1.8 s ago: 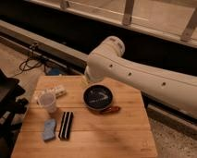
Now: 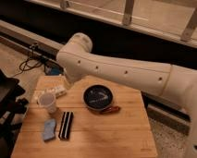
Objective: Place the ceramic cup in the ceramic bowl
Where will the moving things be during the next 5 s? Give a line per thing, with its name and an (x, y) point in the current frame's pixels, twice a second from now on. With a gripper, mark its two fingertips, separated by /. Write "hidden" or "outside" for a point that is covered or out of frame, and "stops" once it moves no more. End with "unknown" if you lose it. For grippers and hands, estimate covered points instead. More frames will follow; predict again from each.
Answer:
small white cup: (48, 102) (48, 102) (48, 102) (48, 102) (48, 102) (49, 102) (51, 100) (52, 98) (54, 97) (56, 95) (58, 93)
robot's right gripper: (67, 90)/(83, 79) (52, 93)/(67, 80) (47, 94)/(61, 81) (45, 96)/(59, 83) (44, 97)/(58, 84) (45, 96)/(58, 84) (51, 98)/(65, 89) (50, 101)/(66, 93) (49, 100)/(64, 91) (48, 101)/(62, 91) (46, 101)/(61, 91)

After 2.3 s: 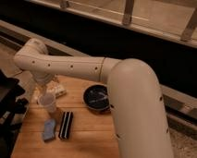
small white cup: (48, 102) (50, 101) (52, 99) (54, 97) (55, 96) (57, 94) (59, 92) (61, 91) (63, 89) (65, 87) (66, 85)
robot's right gripper: (44, 97)/(58, 84) (48, 97)/(62, 86) (51, 100)/(66, 92) (49, 100)/(64, 91) (48, 101)/(62, 91) (47, 101)/(61, 91) (47, 103)/(61, 94) (49, 102)/(59, 96) (52, 98)/(57, 95) (63, 90)/(64, 89) (73, 84)/(74, 83)

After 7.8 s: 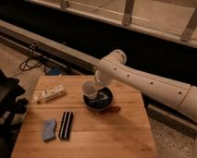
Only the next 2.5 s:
small white cup: (90, 90) (91, 90) (91, 91) (91, 91) (94, 92) (96, 94)
robot's right gripper: (97, 89)/(98, 89) (97, 90)/(98, 90) (97, 90)/(98, 90) (97, 90)/(98, 90) (96, 92)/(104, 91) (94, 93)/(110, 92)

